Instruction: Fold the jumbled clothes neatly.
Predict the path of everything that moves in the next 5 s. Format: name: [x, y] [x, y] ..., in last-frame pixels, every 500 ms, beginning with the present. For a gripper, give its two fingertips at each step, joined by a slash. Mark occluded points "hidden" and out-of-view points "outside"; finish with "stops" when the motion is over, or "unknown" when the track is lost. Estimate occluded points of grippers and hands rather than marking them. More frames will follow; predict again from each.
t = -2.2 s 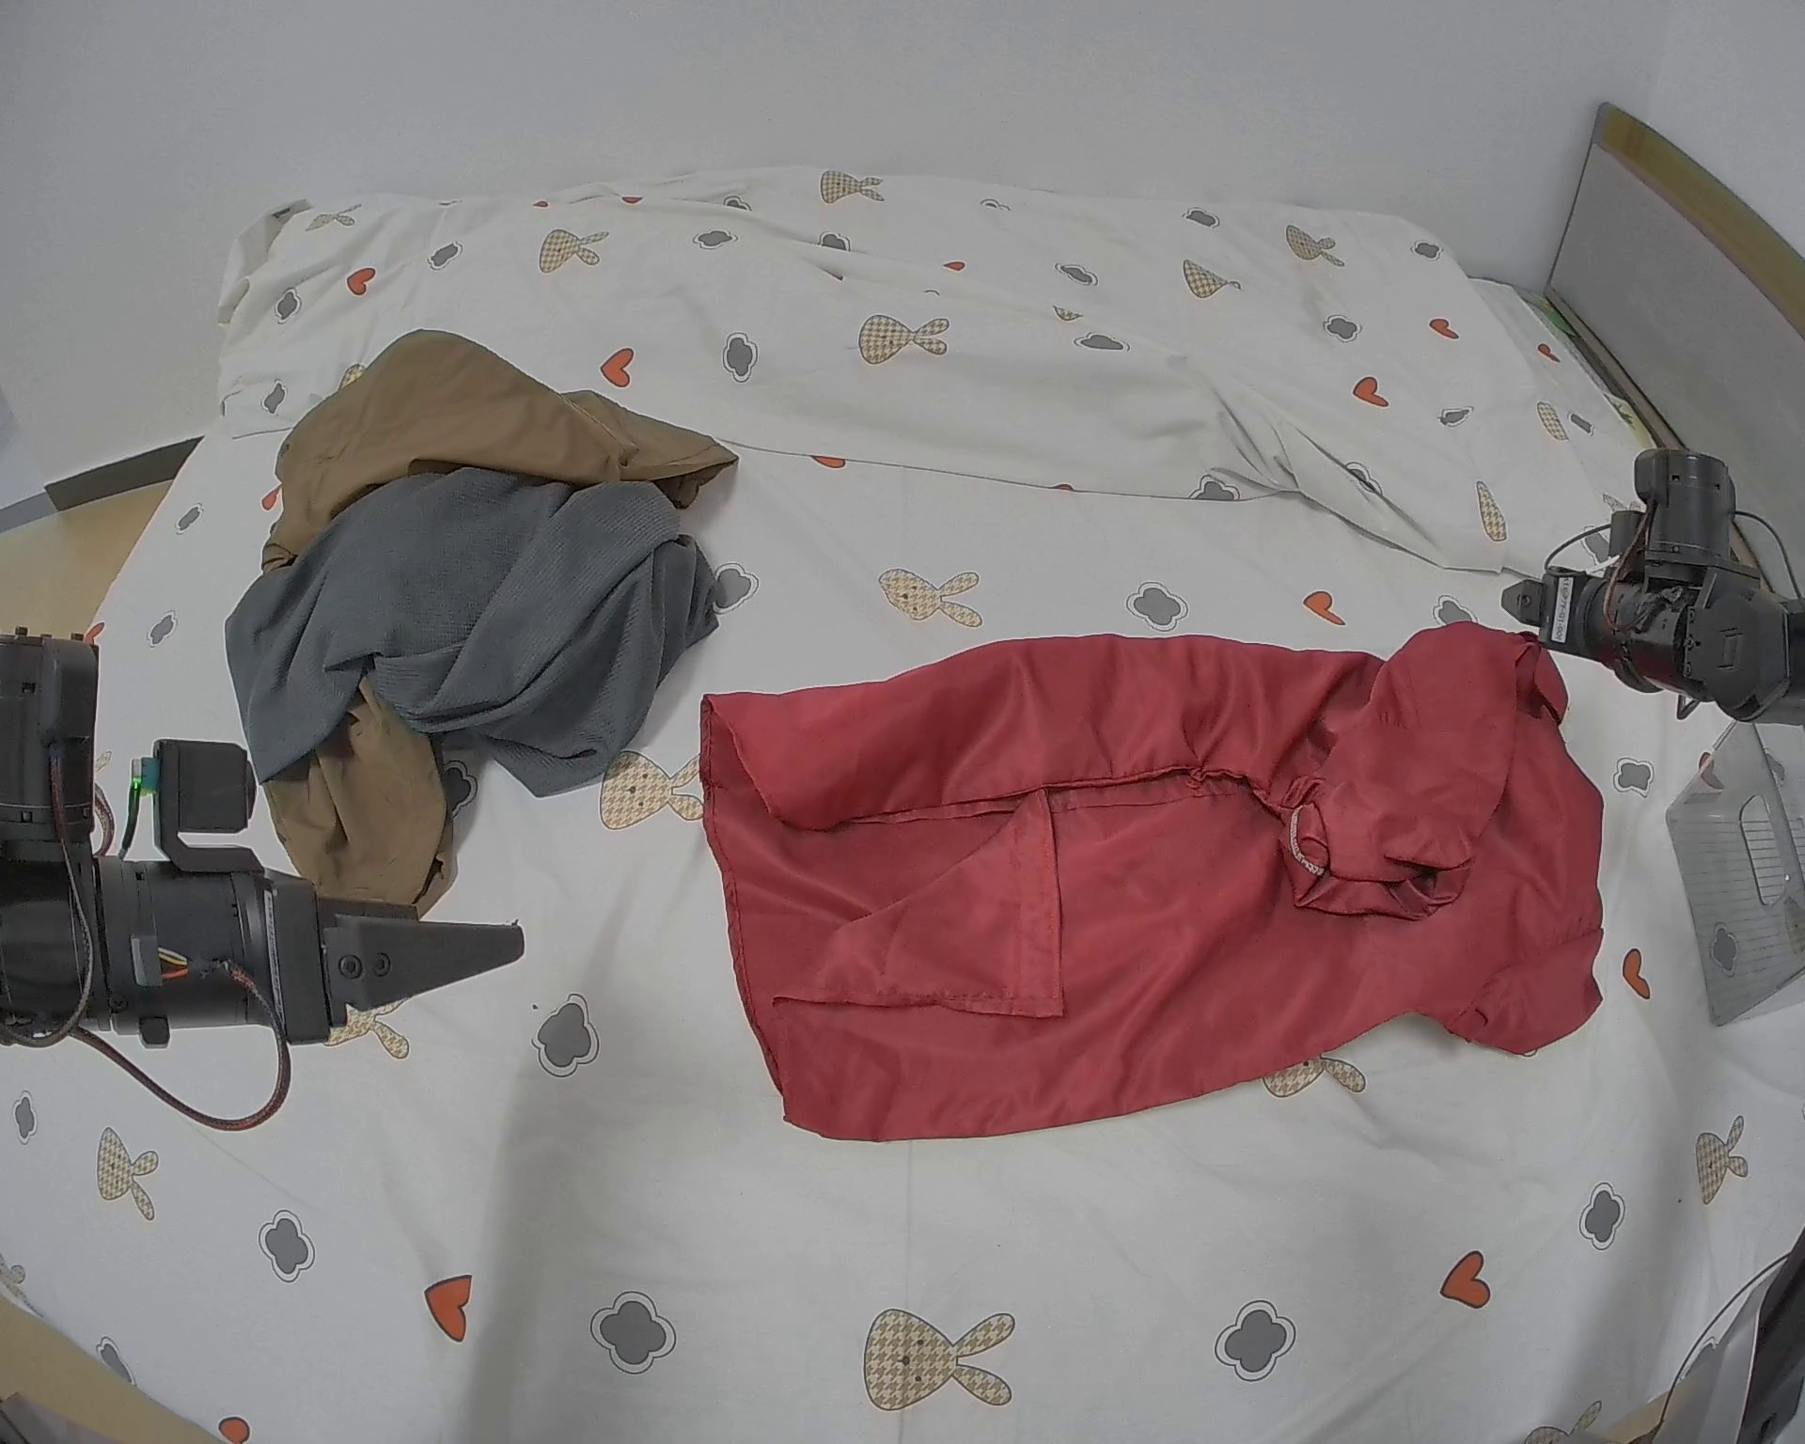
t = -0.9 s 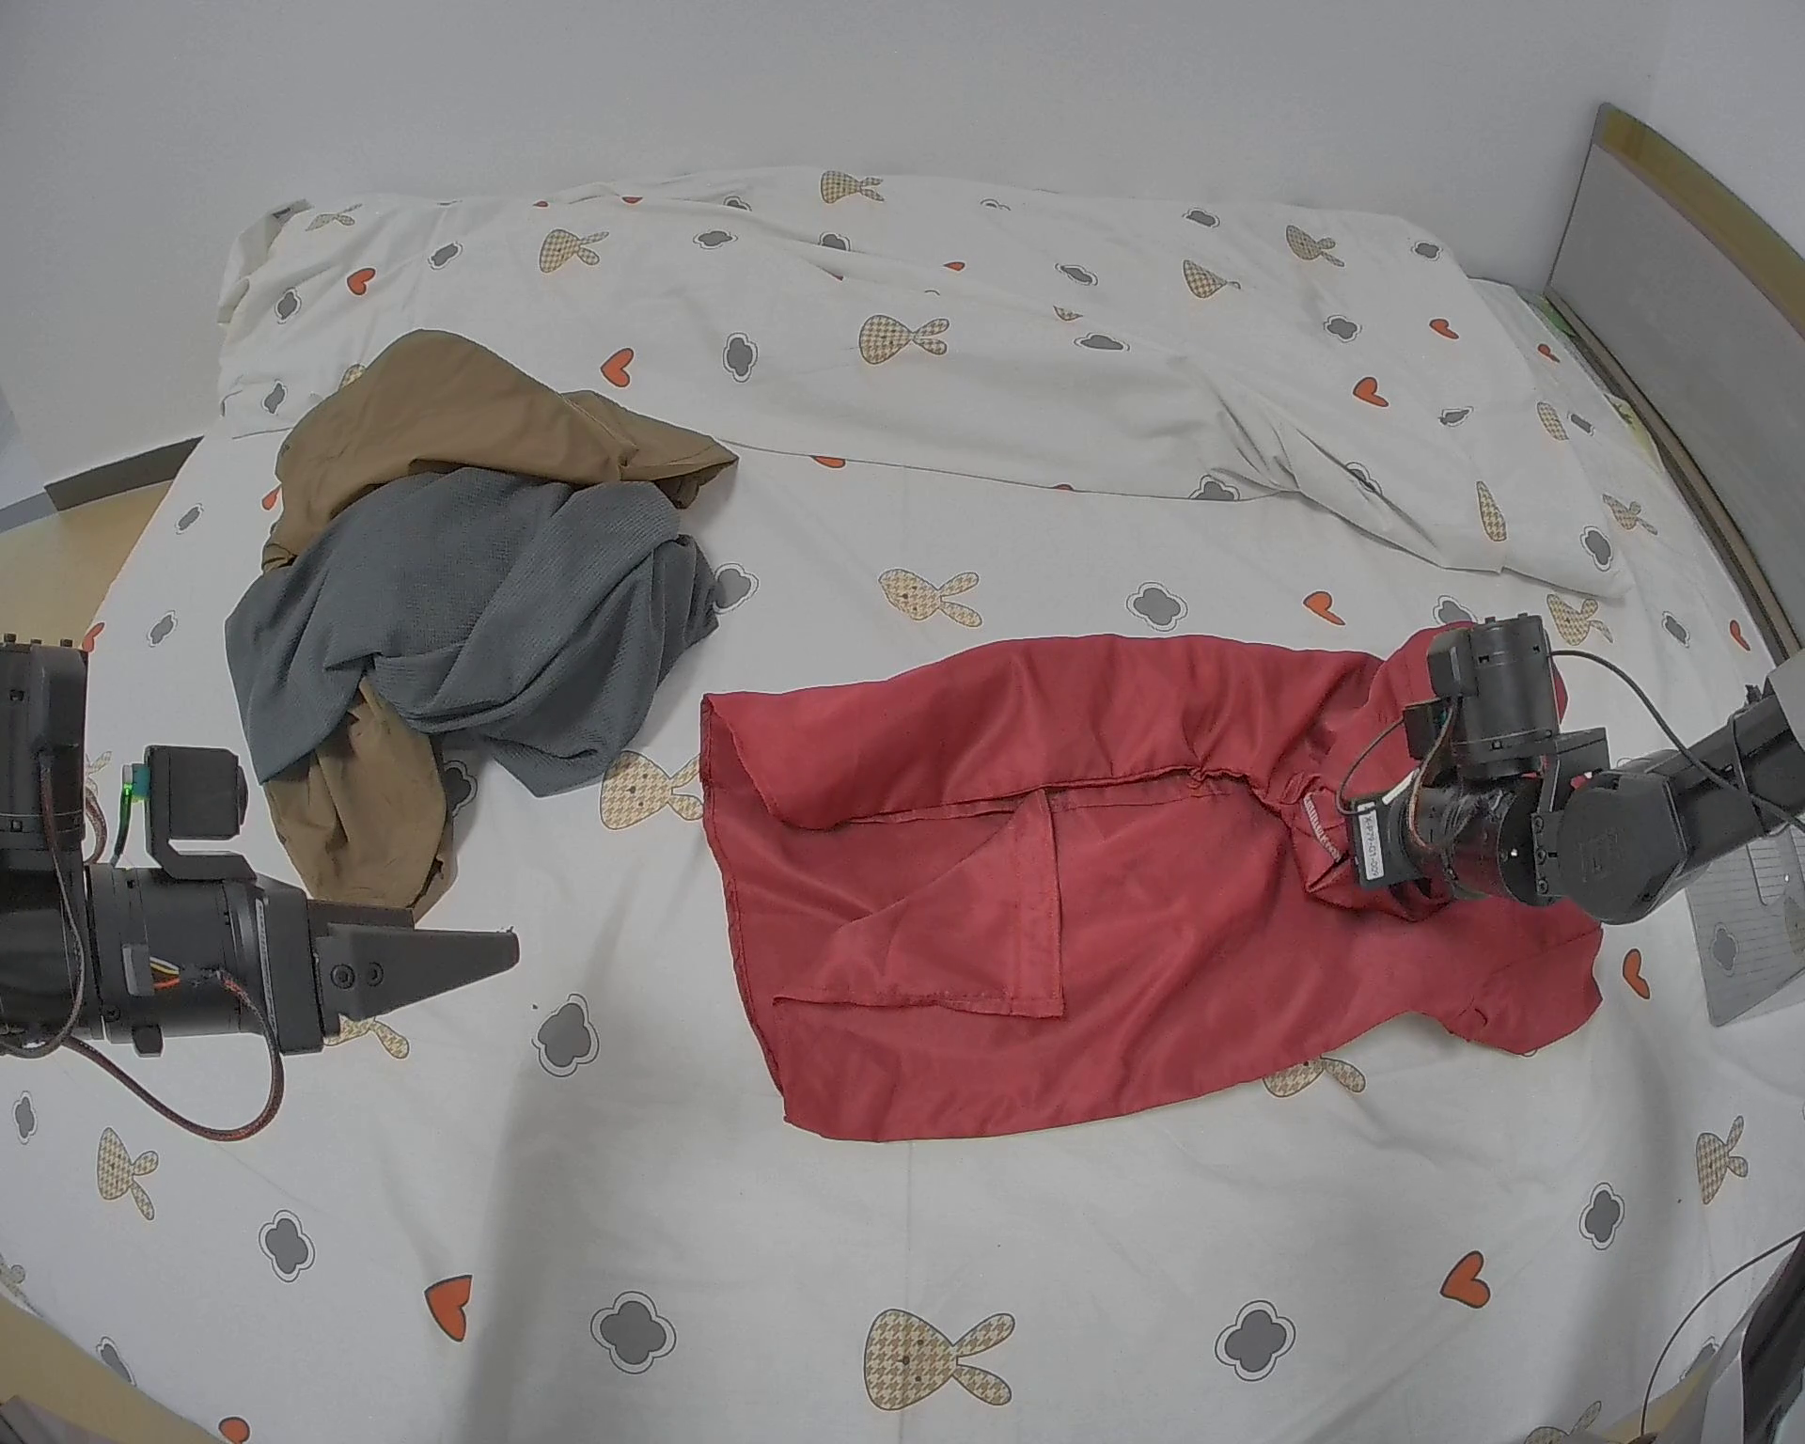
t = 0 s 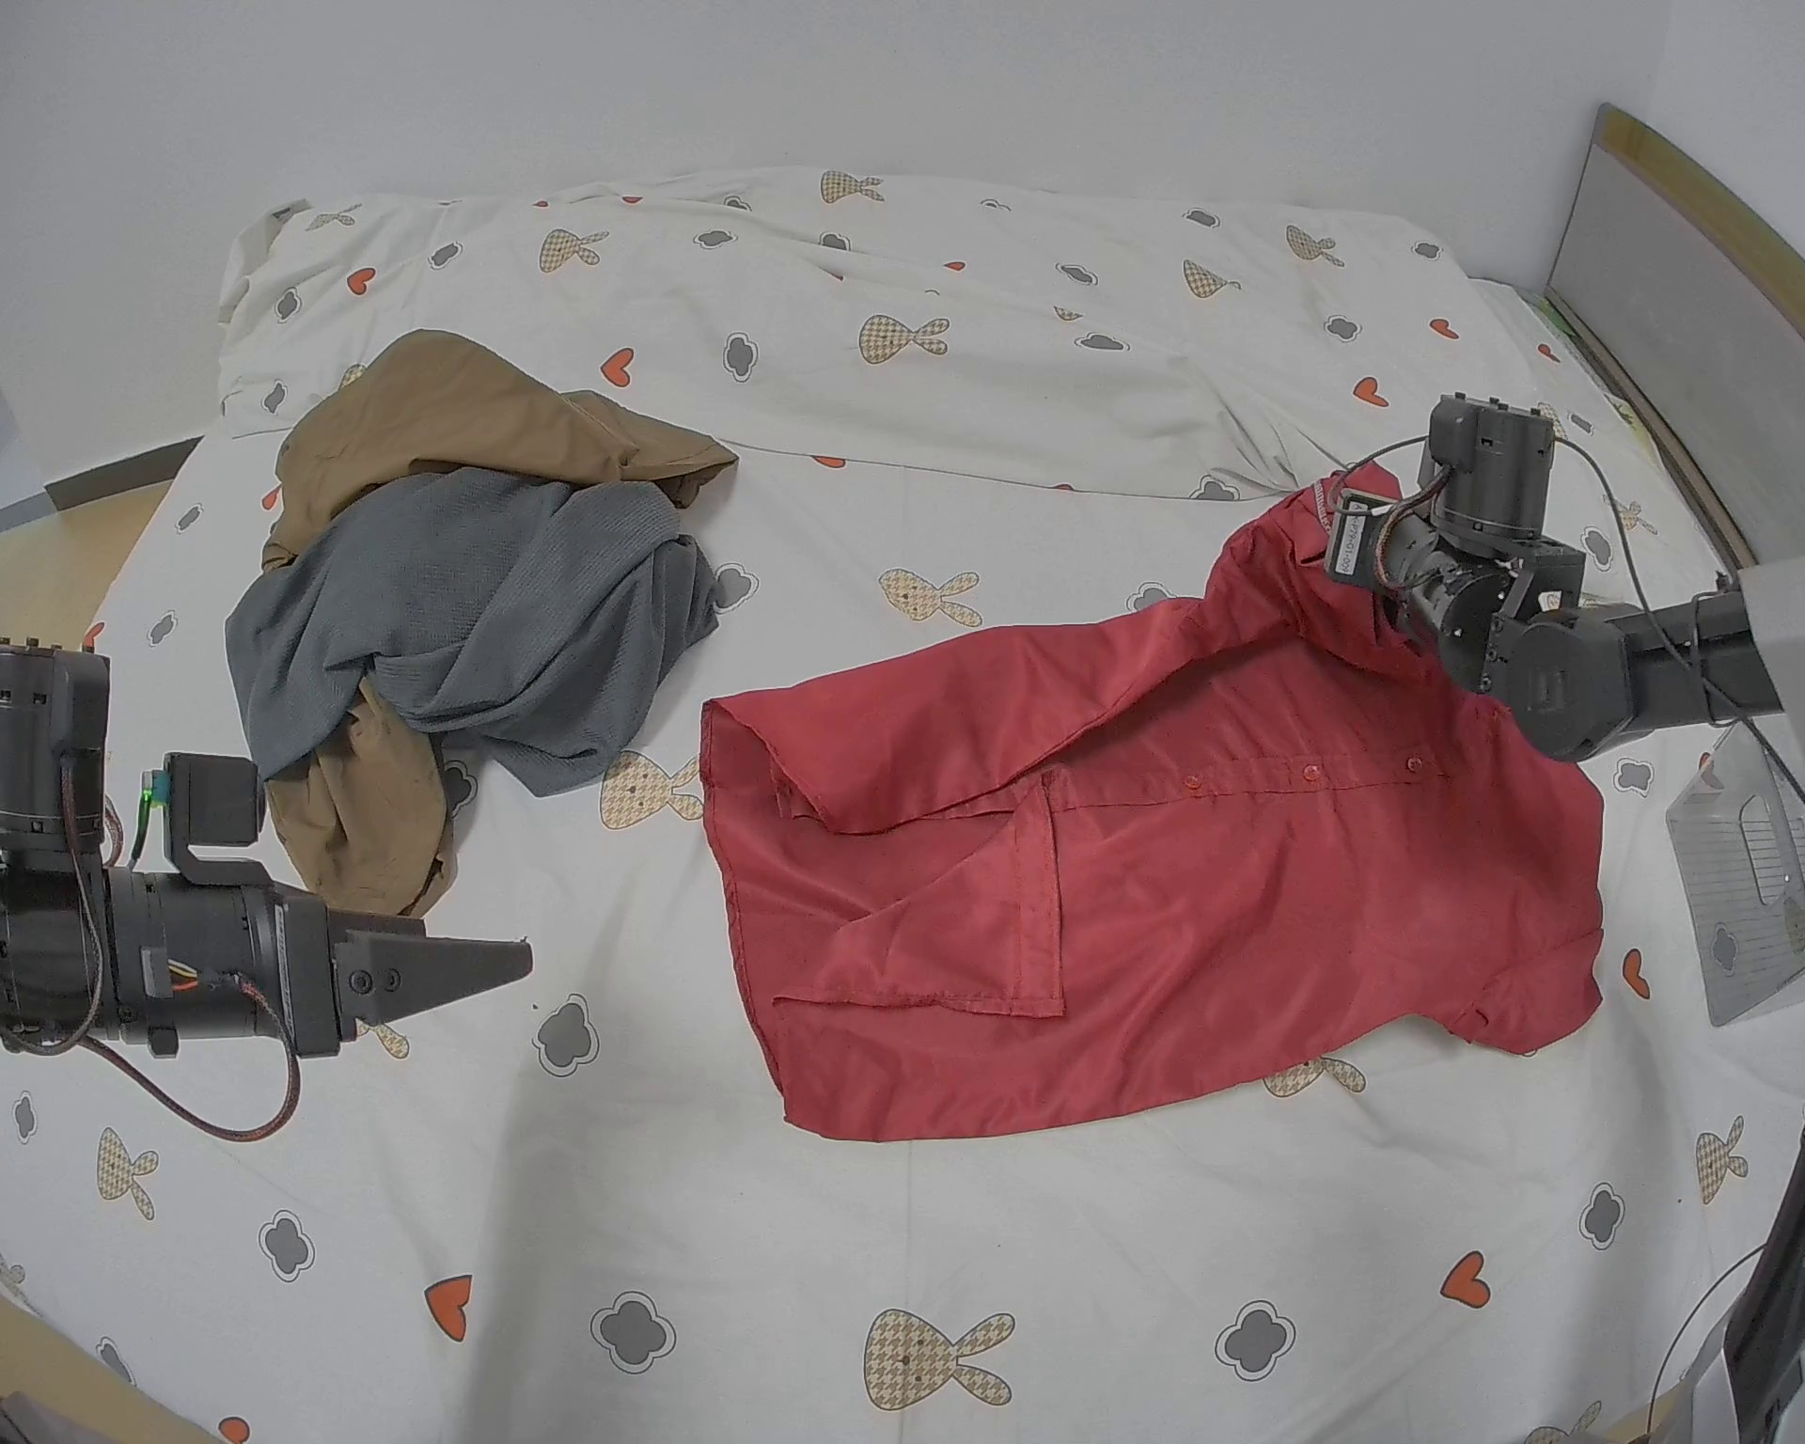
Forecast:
robot's left gripper: [431, 920]/[529, 949] [453, 954]/[564, 1009] [516, 859]/[674, 956] [753, 765]/[891, 898] [838, 786]/[950, 913] [841, 808]/[953, 935] [885, 990]/[980, 1147] [910, 1028]/[994, 1178] [914, 1014]/[981, 1122] [911, 1062]/[915, 1069] [897, 1016]/[902, 1022]
robot's right gripper: [1377, 508]/[1392, 512] [1325, 463]/[1452, 504] [1352, 529]/[1461, 601] [1446, 537]/[1534, 635] [1491, 515]/[1573, 620] [1486, 546]/[1572, 641] [1435, 810]/[1569, 806] [1420, 828]/[1556, 817] [1417, 833]/[1554, 821] [1408, 1037]/[1541, 964] [1392, 1132]/[1519, 1023]

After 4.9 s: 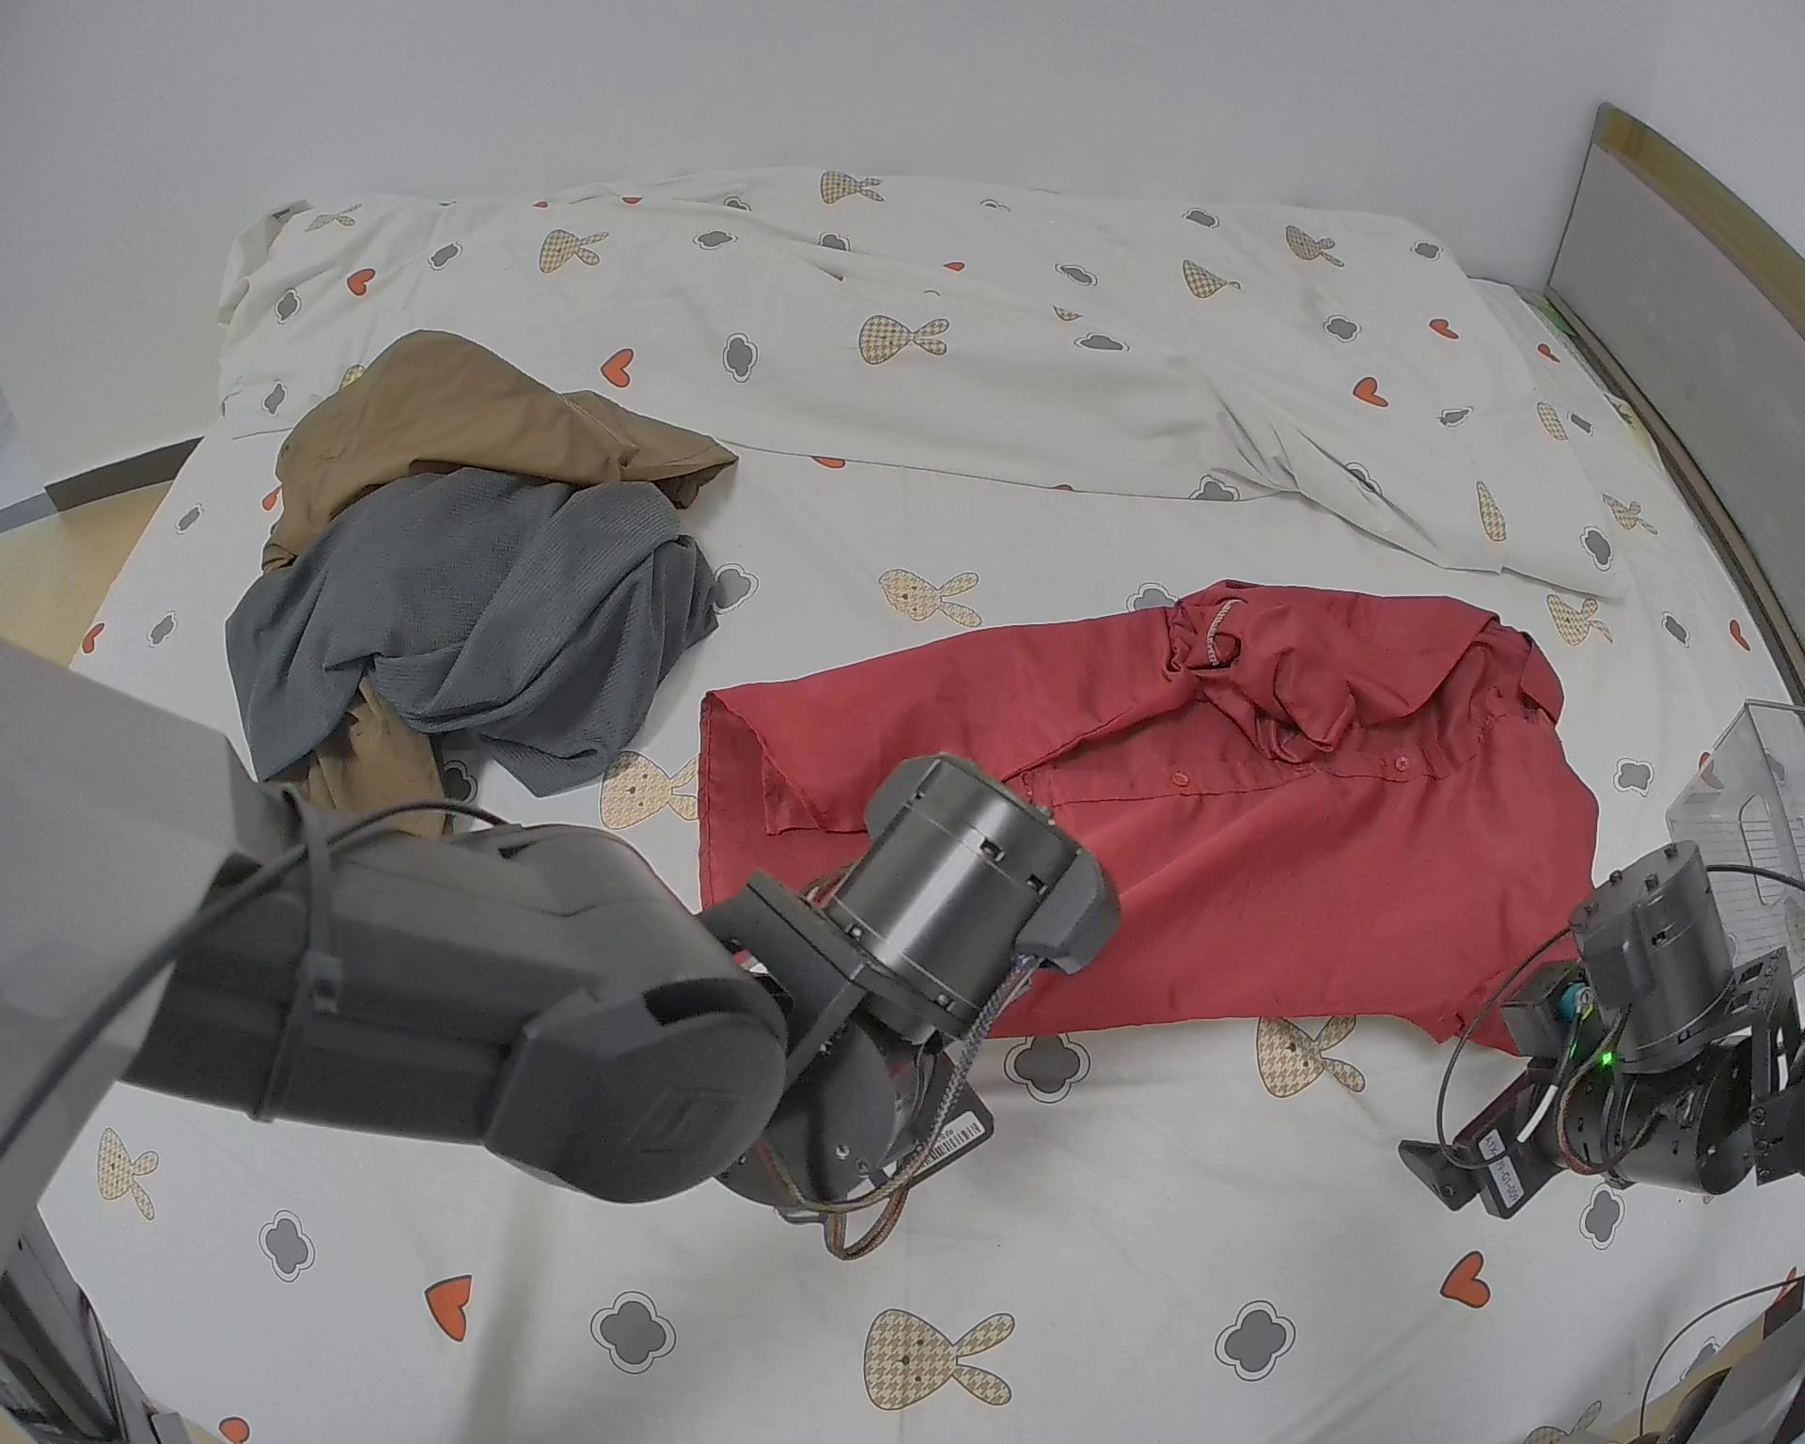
red button-up shirt: [1148, 838] [1142, 832] [1142, 832] [1142, 832] [1145, 838] [1147, 844] [1143, 845] [1136, 853] [1125, 864] [1102, 927] [1110, 991]
robot's left gripper: [897, 1023]/[902, 1030] [893, 992]/[898, 999] [896, 981]/[902, 988] [879, 978]/[885, 985] [868, 980]/[874, 987] [866, 982]/[872, 989] [859, 982]/[865, 989] [847, 996]/[853, 1003] [832, 1017]/[837, 1024] [757, 1099]/[763, 1106] [781, 1300]/[787, 1306]
robot's right gripper: [1409, 1138]/[1535, 1026] [1351, 1011]/[1487, 939] [1495, 901]/[1619, 861] [1624, 854]/[1747, 816] [1600, 956]/[1725, 887] [1464, 1164]/[1586, 1053] [1466, 1116]/[1586, 1033] [1481, 1113]/[1534, 1076] [1500, 1089]/[1512, 1083] [1584, 1196]/[1595, 1188] [1644, 1230]/[1654, 1221]

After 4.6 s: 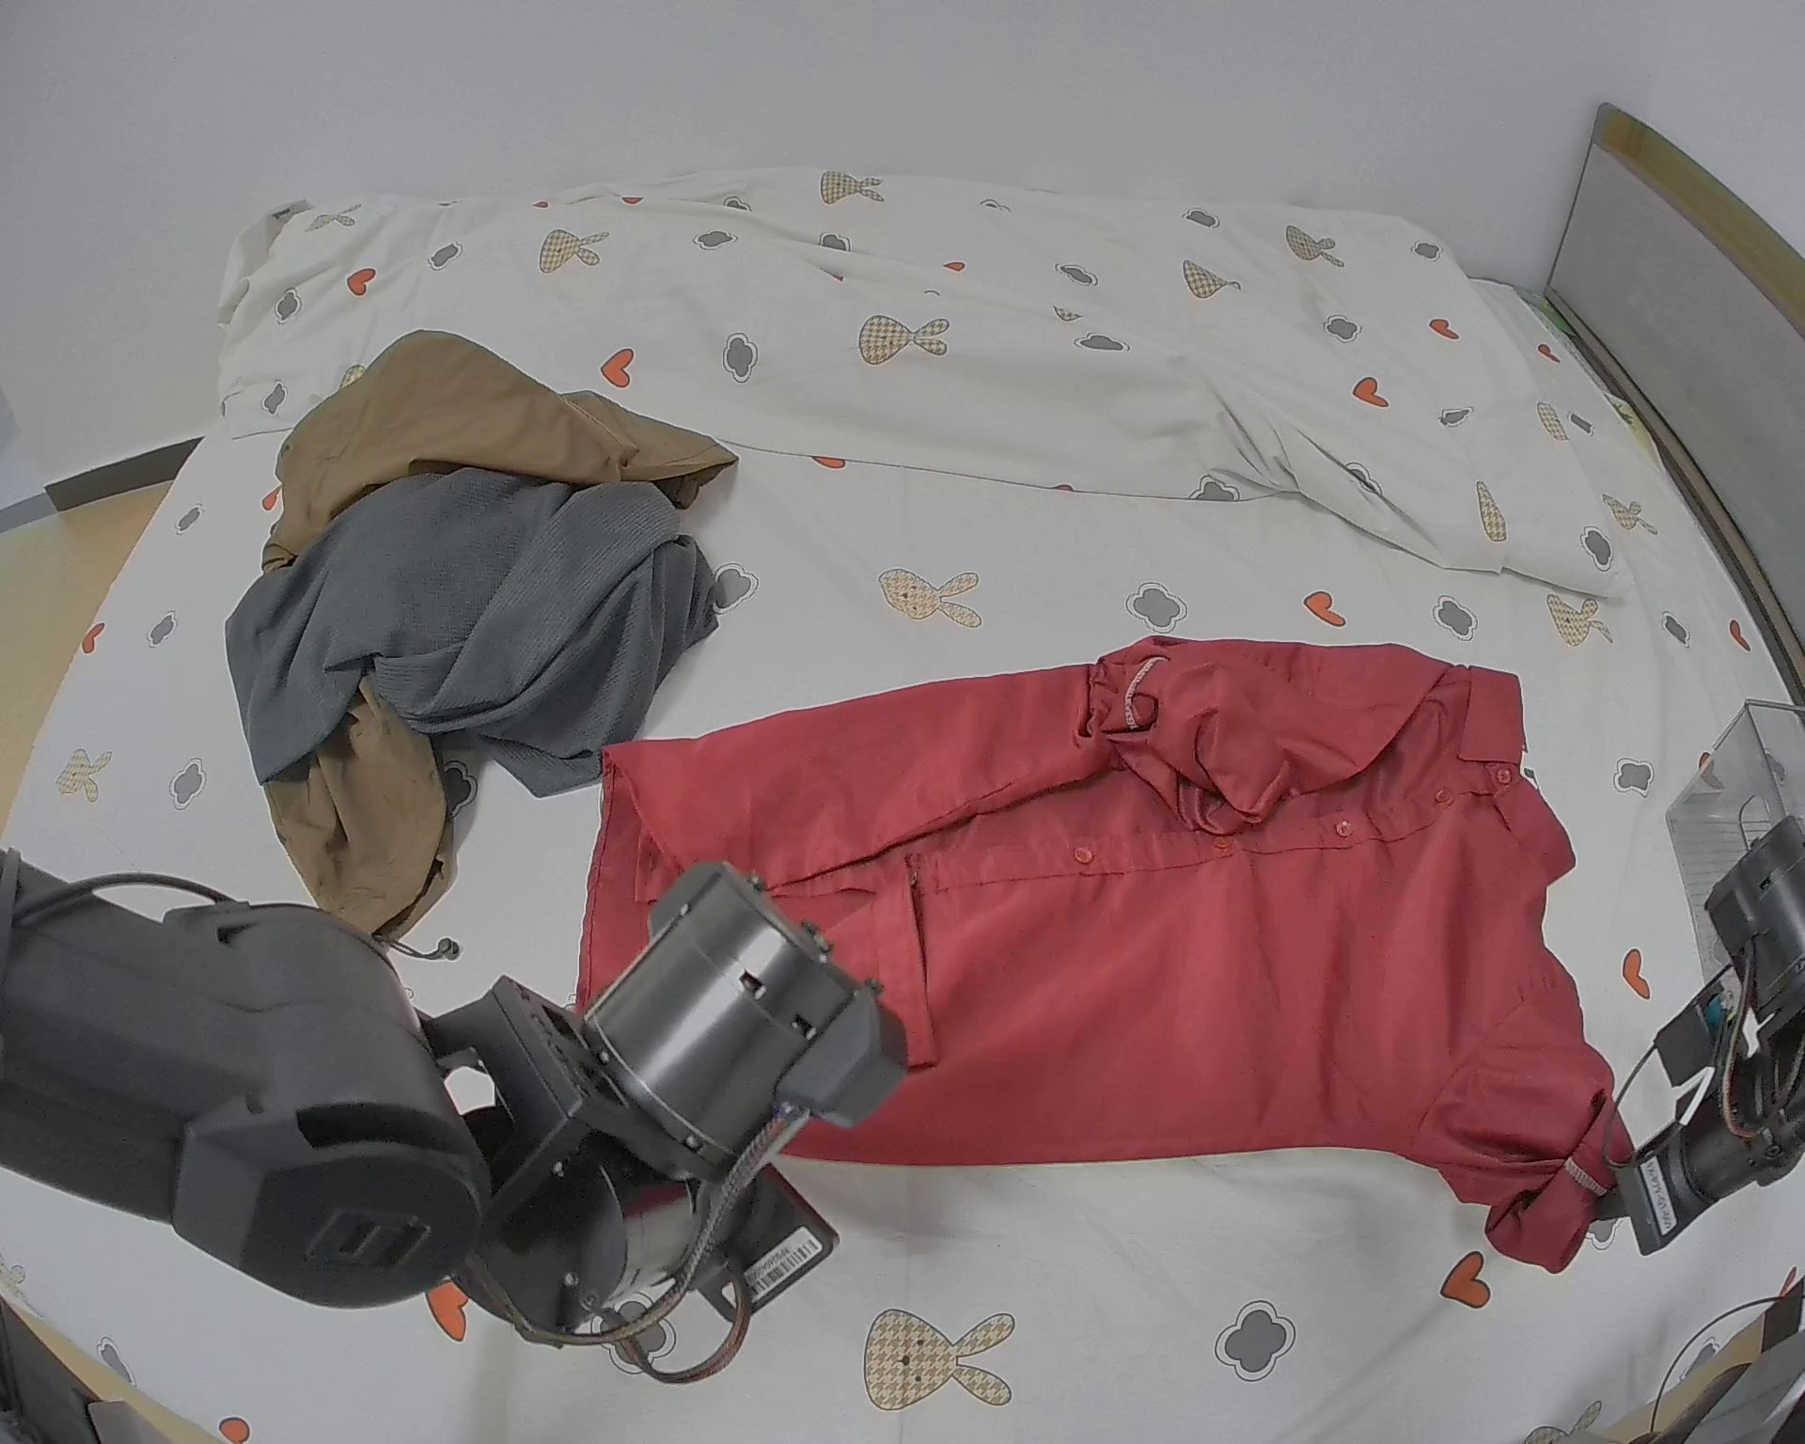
red button-up shirt: [1097, 942] [1114, 1003] [1117, 1047] [1104, 1070] stops
robot's left gripper: [753, 1141]/[760, 1148] [791, 1313]/[797, 1319] [801, 1345]/[807, 1351] [744, 1302]/[864, 1428] [748, 1249]/[907, 1398] [738, 1120]/[892, 1201] [555, 884]/[642, 841] [516, 847]/[588, 791] [519, 846]/[592, 792] [533, 864]/[608, 814] [546, 876]/[623, 833]
robot's right gripper: [1605, 1203]/[1616, 1195] [1646, 1245]/[1656, 1236] [1666, 1327]/[1675, 1314] [1625, 1380]/[1712, 1254] [1617, 1302]/[1720, 1188] [1518, 1025]/[1598, 995] [1477, 772]/[1536, 855] [1524, 801]/[1567, 832] [1538, 851]/[1580, 875] [1562, 872]/[1604, 897] [1521, 916]/[1562, 939]

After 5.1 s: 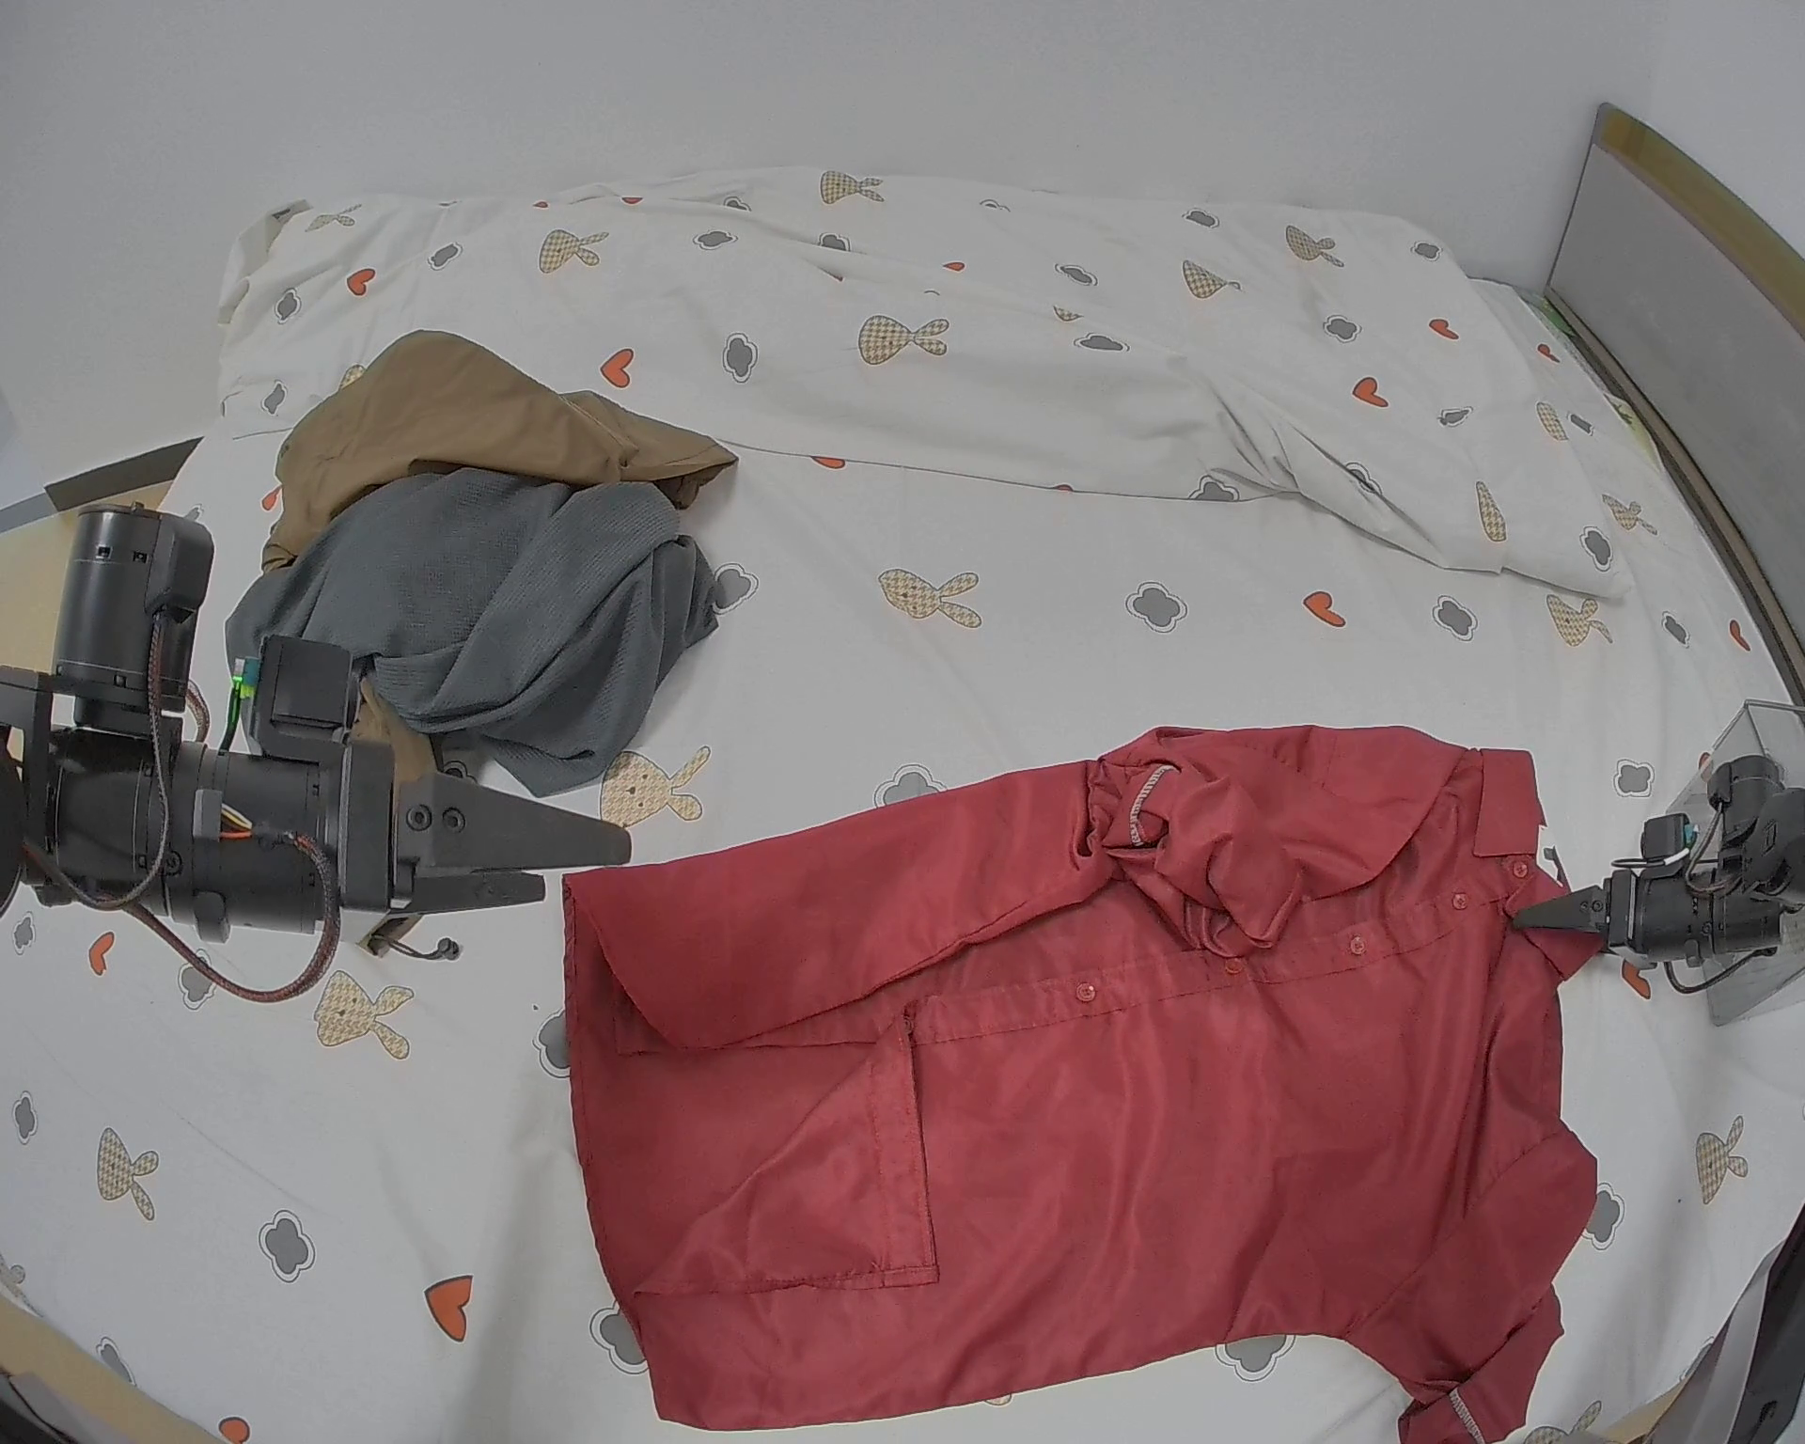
red button-up shirt: [1097, 1080] [1103, 1077] [1145, 1066] stops
robot's left gripper: [546, 877]/[623, 834] [554, 883]/[632, 842] [555, 886]/[632, 846] [569, 901]/[649, 864] [590, 938]/[711, 932] [747, 952]/[901, 1069] [966, 990]/[1127, 1102] [1113, 1078]/[1280, 1142] [1057, 1087]/[1205, 1144] [891, 1051]/[1035, 1118] [774, 974]/[908, 1062]
robot's right gripper: [1516, 918]/[1556, 940] [1569, 929]/[1573, 931] [1652, 912]/[1655, 915] [1645, 919]/[1654, 927] [1666, 743]/[1708, 783] [1634, 598]/[1665, 661] [1612, 632]/[1637, 686] [1610, 638]/[1634, 690] [1601, 646]/[1624, 696] [1595, 653]/[1617, 701] [1584, 667]/[1604, 712]

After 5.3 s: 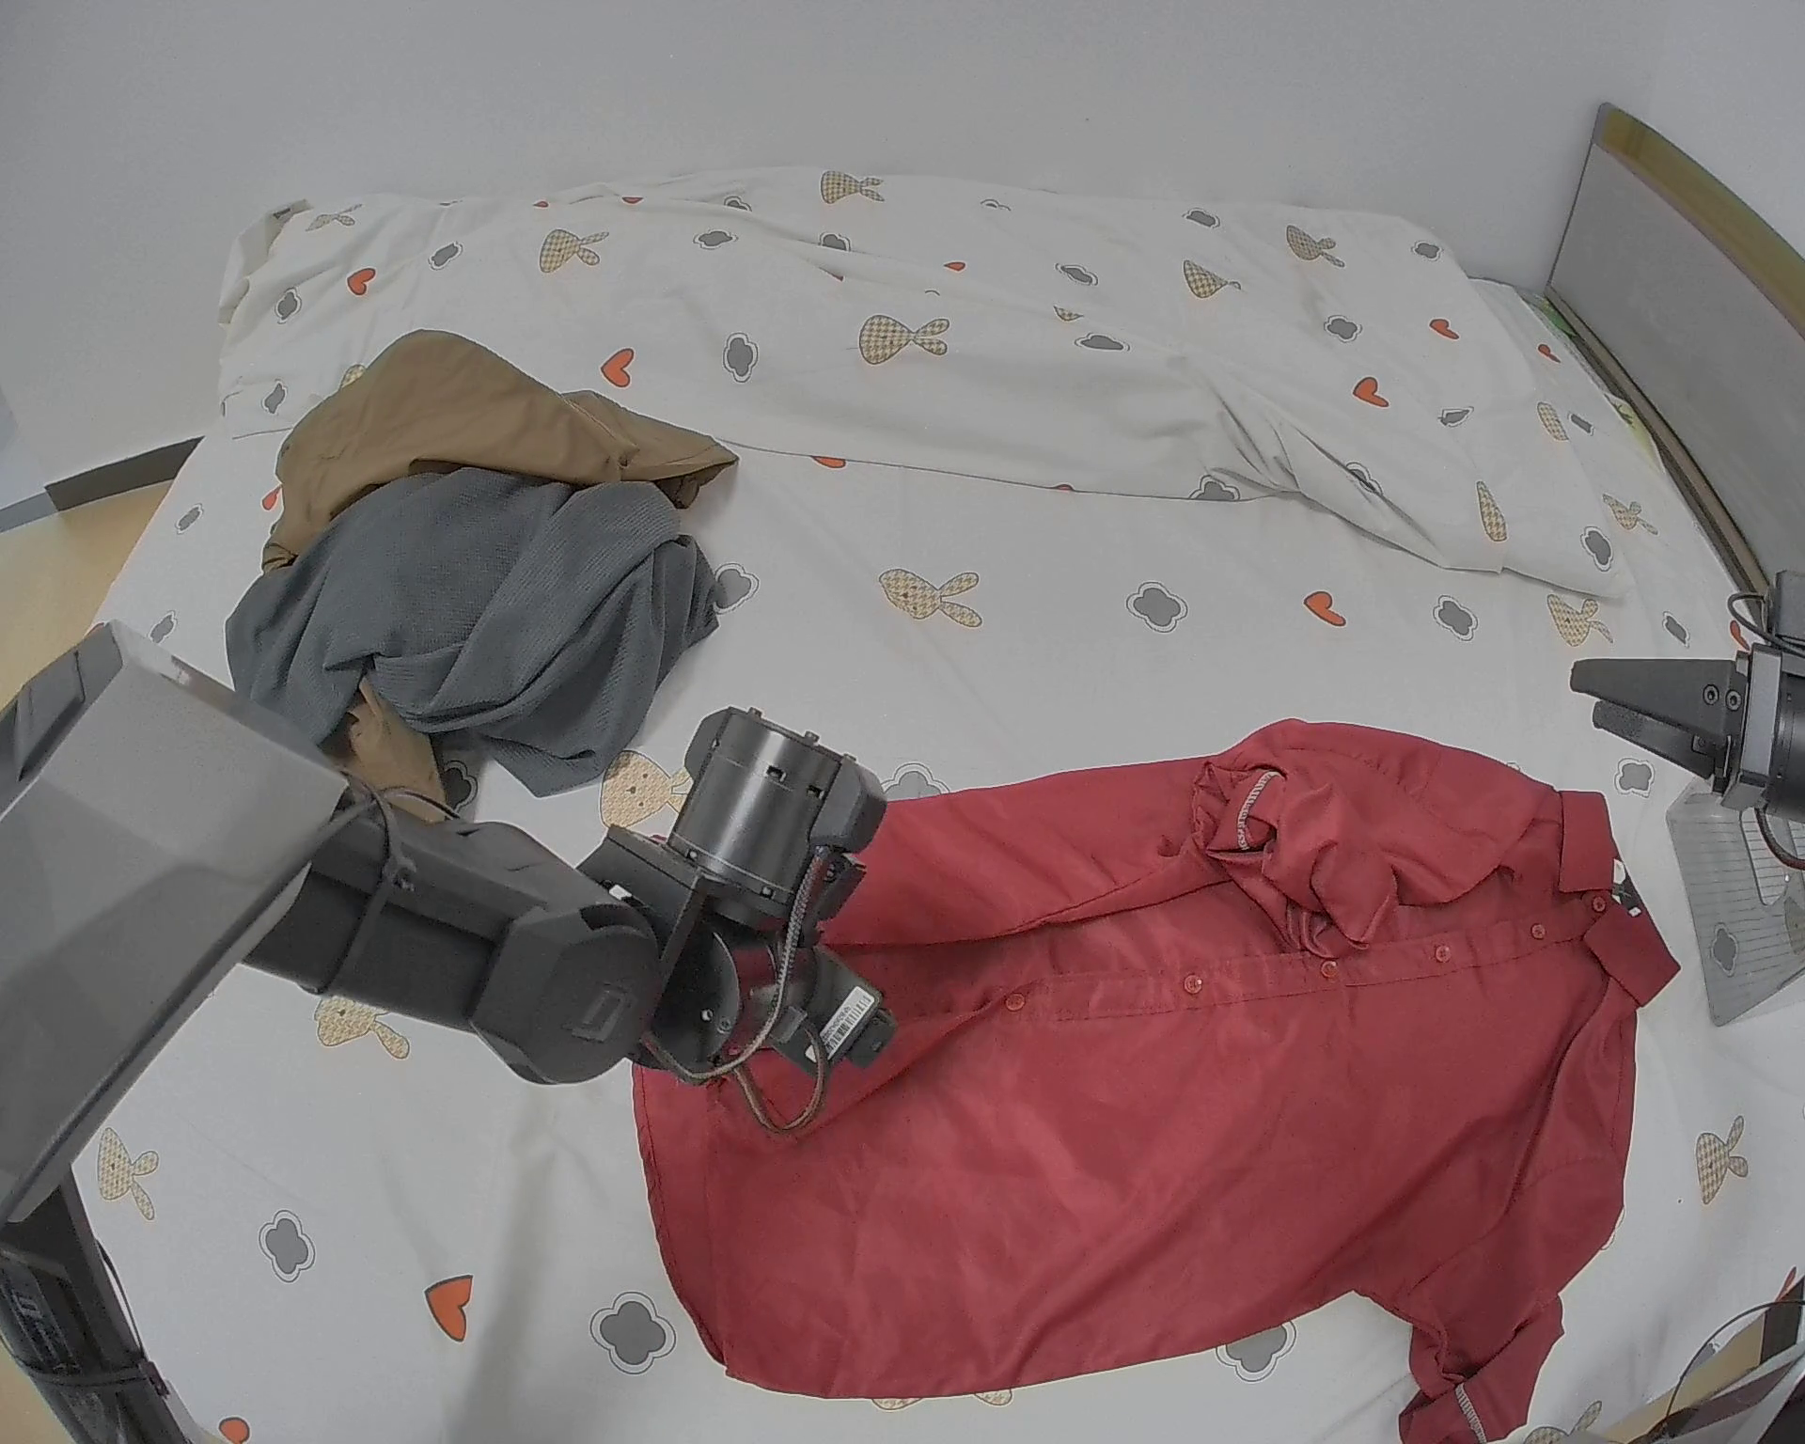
robot's left gripper: [749, 900]/[882, 1002] [746, 852]/[872, 951] [709, 770]/[832, 884] [675, 730]/[792, 840] [611, 724]/[744, 814] [545, 791]/[693, 833] [610, 883]/[733, 909] [587, 862]/[722, 891] [676, 912]/[802, 925] [711, 869]/[815, 877] [719, 821]/[725, 821]
robot's right gripper: [1580, 672]/[1600, 716] [1577, 677]/[1596, 719] [1575, 680]/[1594, 722] [1572, 688]/[1591, 728] [1569, 691]/[1588, 731] [1568, 693]/[1587, 732] [1566, 695]/[1586, 735] stops

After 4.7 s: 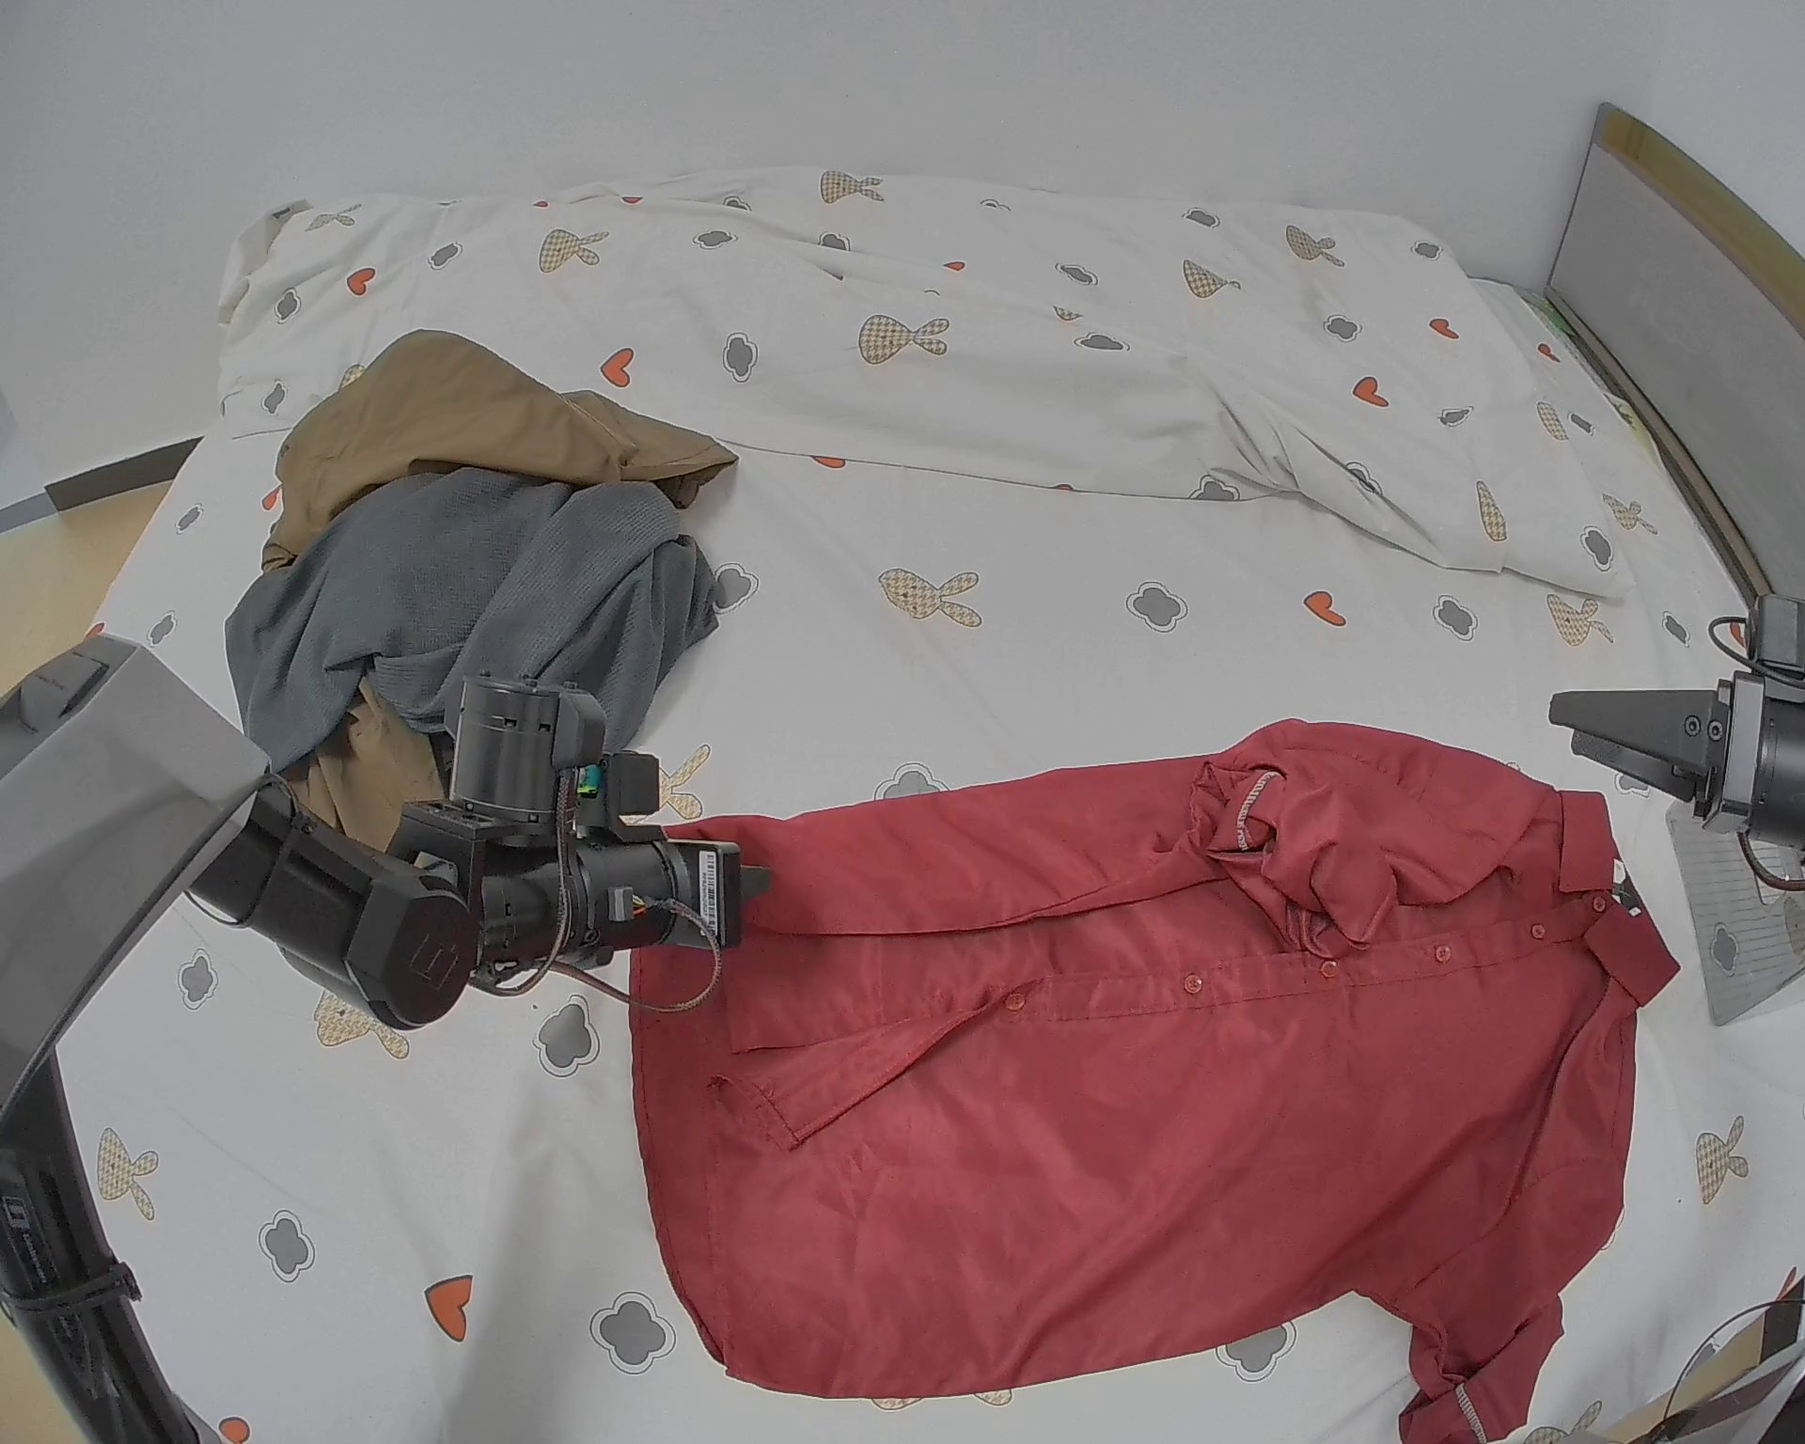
red button-up shirt: [1134, 1058] [1125, 1049] [1111, 1044] [1108, 1055] [1108, 1055] [1108, 1055] [1108, 1055] [1107, 1051] [1106, 1046] [1097, 1028] [1094, 1021]
robot's left gripper: [752, 868]/[771, 869] [682, 809]/[687, 810] [627, 738]/[632, 738] [626, 788]/[632, 788] [552, 800]/[684, 867] [609, 787]/[723, 899] [617, 736]/[700, 863] [631, 668]/[705, 796] [628, 573]/[699, 694] [597, 529]/[665, 639] [529, 538]/[609, 659]
robot's right gripper: [1559, 705]/[1579, 743] [1557, 707]/[1577, 744] [1553, 712]/[1572, 747] [1550, 714]/[1569, 750] [1549, 716]/[1569, 751] [1551, 715]/[1570, 749] [1553, 713]/[1571, 748] [1552, 714]/[1571, 748] [1548, 720]/[1565, 752] [1543, 725]/[1561, 757] [1478, 739]/[1555, 771]

